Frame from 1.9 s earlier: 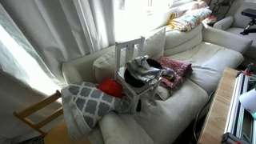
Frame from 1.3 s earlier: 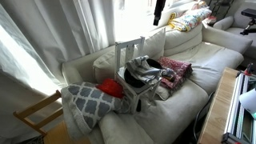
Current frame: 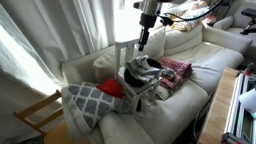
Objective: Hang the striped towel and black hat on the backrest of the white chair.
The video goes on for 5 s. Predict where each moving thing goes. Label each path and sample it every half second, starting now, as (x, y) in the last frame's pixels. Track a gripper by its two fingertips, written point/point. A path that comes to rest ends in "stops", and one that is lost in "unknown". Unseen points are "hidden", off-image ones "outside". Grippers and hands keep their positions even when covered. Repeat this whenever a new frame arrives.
grey and white striped towel: (143, 70) (143, 70) (143, 70) (144, 71) (144, 70) (145, 55) (146, 41) (146, 32) (141, 25) (127, 12) (128, 20)
gripper: (140, 44)/(141, 51) (140, 52)/(140, 59) (139, 58)/(139, 64) (138, 62)/(138, 65) (137, 62)/(137, 62) (139, 44)/(139, 44) (148, 17)/(148, 18) (148, 10)/(148, 10) outside outside outside

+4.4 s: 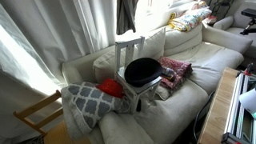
grey and white striped towel: (127, 10) (128, 19) (130, 27) (133, 37) (134, 44) (134, 48) stops
gripper: outside outside (130, 8)/(131, 8) (138, 25)/(138, 25) (144, 31)/(145, 32) (144, 28)/(148, 32) (158, 22)/(161, 28) (161, 25)/(163, 30) (164, 48)/(166, 51) (162, 61)/(163, 63) (158, 64)/(158, 66)

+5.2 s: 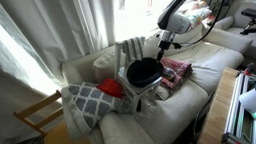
black hat: (145, 72) (150, 70) (155, 68) (157, 61) (159, 53) (161, 44) (161, 38) (155, 36) (147, 38) (145, 42) (145, 44)
gripper: (157, 64)/(156, 65) (156, 61)/(156, 61) (162, 54)/(162, 54) (171, 44)/(171, 44) (169, 34)/(169, 34) (169, 32)/(169, 32) (169, 22)/(169, 23) (161, 22)/(161, 23) (152, 25)/(152, 25) (145, 32)/(145, 32) (143, 37)/(142, 38)

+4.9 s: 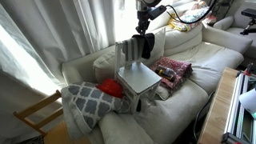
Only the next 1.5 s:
gripper: (143, 37)/(143, 37) (145, 36)/(141, 40) (152, 27)/(145, 32) (166, 8)/(161, 8)

